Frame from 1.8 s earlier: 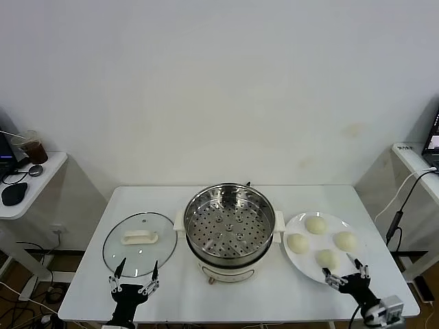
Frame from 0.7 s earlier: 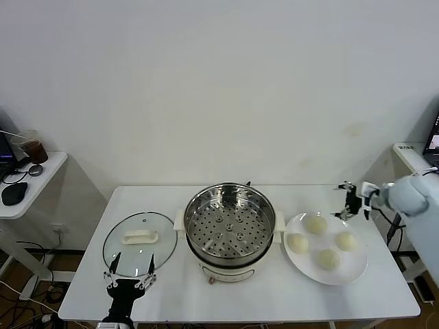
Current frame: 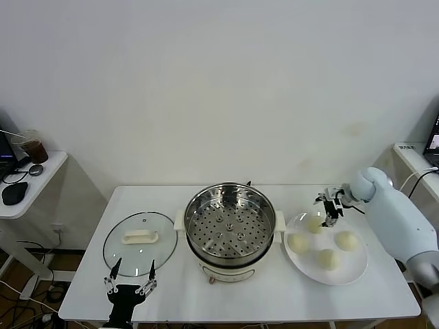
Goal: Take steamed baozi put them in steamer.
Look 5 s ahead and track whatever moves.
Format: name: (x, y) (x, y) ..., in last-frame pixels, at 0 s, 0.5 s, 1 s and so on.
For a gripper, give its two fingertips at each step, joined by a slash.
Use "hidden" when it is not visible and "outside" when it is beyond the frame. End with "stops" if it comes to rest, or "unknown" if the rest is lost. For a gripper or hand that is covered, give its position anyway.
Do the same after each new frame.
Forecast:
white steamed baozi: (316, 225) (316, 225) (316, 225) (316, 225) (314, 215) (306, 199) (268, 172) (237, 173) (222, 188) (222, 197) (225, 203)
robot's left gripper: (121, 258)/(153, 260) (121, 259)/(153, 261) (122, 259)/(154, 261) (122, 259)/(154, 262) (125, 258)/(157, 260) (124, 251)/(156, 253) (121, 248)/(154, 249) (118, 249)/(151, 250) stops
robot's right gripper: (314, 205)/(319, 226) (312, 211)/(317, 232) (314, 214)/(320, 235) (314, 215)/(319, 234) (316, 214)/(320, 228) (301, 190)/(306, 204) (261, 161)/(268, 176) (226, 167)/(240, 179) (212, 186)/(229, 192) (214, 197)/(231, 201) (216, 203)/(233, 207)

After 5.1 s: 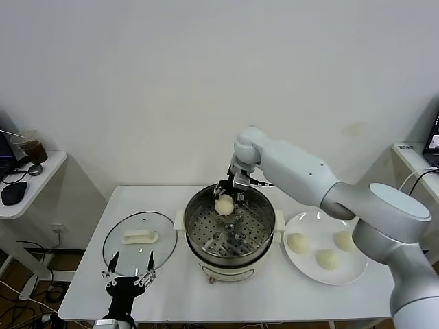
white steamed baozi: (298, 243) (298, 243) (298, 243) (298, 243) (298, 243) (298, 243) (298, 243) (298, 242) (300, 239) (298, 225) (280, 200)
robot's right gripper: (217, 204)/(233, 208) (215, 193)/(238, 204) (249, 173)/(264, 196) (309, 203)/(317, 228) (320, 228)/(325, 252) (304, 227)/(309, 250) (295, 230)/(301, 253) (294, 233)/(300, 255) (296, 237)/(300, 250) (301, 222)/(304, 233) (279, 191)/(283, 203)

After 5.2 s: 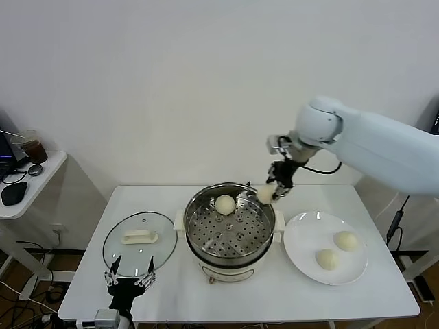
white steamed baozi: (267, 193) (227, 204) (206, 217) (205, 222) stops
robot's left gripper: (121, 256)/(152, 257) (120, 254)/(151, 254) (120, 253)/(151, 252) (123, 253)/(153, 253) (122, 253)/(153, 253) (121, 258)/(151, 257) (123, 261)/(154, 261) (123, 264)/(153, 263) stops
robot's right gripper: (263, 191)/(268, 203) (225, 201)/(228, 214) (207, 214)/(209, 226) (204, 214)/(207, 234) (216, 198)/(221, 222) (286, 193)/(294, 218) (335, 231)/(345, 258) (338, 245)/(348, 270) (327, 245)/(336, 269) (323, 248)/(332, 272) (324, 250)/(330, 269)

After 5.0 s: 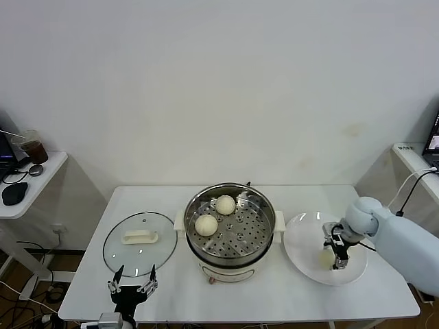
white steamed baozi: (328, 259) (331, 253) (293, 237) (255, 222) (224, 213) (225, 234) (226, 245) stops
robot's left gripper: (123, 265)/(153, 265) (124, 263)/(154, 262) (119, 259)/(150, 258) (118, 256)/(149, 255) (117, 254)/(149, 253) (118, 255)/(150, 253) (119, 255)/(150, 254) (117, 254)/(149, 253) (117, 253)/(149, 252) (120, 253)/(151, 252) (120, 259)/(151, 258)
robot's right gripper: (324, 250)/(330, 269) (327, 248)/(331, 259) (292, 198)/(296, 209) (238, 184)/(247, 195) (216, 213)/(230, 217) (217, 235)/(231, 235) (218, 246)/(232, 245) (211, 243)/(237, 242) (218, 221)/(246, 228) (281, 191)/(295, 215) (330, 208)/(337, 233)

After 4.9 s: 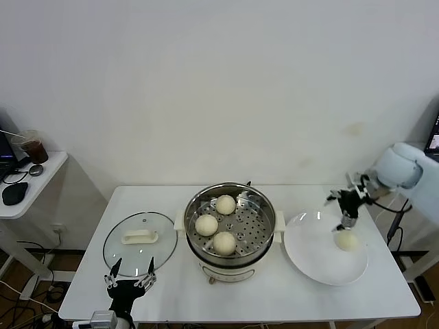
white steamed baozi: (346, 241) (346, 241) (346, 241) (346, 241) (346, 240) (344, 235) (324, 210) (272, 178) (251, 196) (249, 213) (250, 216)
robot's right gripper: (323, 205)/(330, 230) (344, 219)/(350, 242) (344, 225)/(350, 247) (343, 229)/(349, 251) (342, 231)/(348, 252) (344, 233)/(347, 247) (322, 205)/(325, 219) (271, 174)/(274, 189) (250, 191)/(254, 206) (248, 207)/(252, 221) (248, 211)/(252, 226)

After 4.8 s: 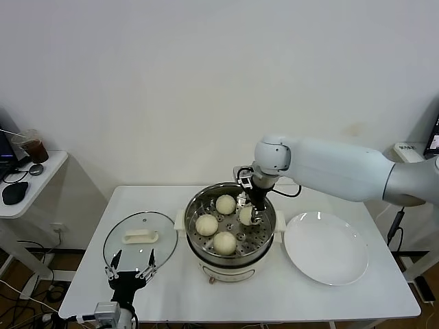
robot's left gripper: (121, 250)/(152, 249) (121, 248)/(152, 248) (115, 241)/(147, 238) (111, 239)/(143, 236) (103, 235)/(137, 234) (103, 223)/(132, 232) (132, 228)/(140, 243) (134, 226)/(137, 241) (131, 222)/(135, 237) (133, 218)/(136, 234) (133, 213)/(137, 229)
robot's right gripper: (247, 210)/(251, 224) (247, 207)/(253, 229) (248, 187)/(253, 211) (269, 137)/(258, 161) (318, 145)/(294, 154) (349, 206)/(324, 206) (349, 230)/(323, 229) (344, 239)/(319, 237) (345, 242)/(320, 240) (344, 244)/(319, 242) (345, 248)/(321, 245)

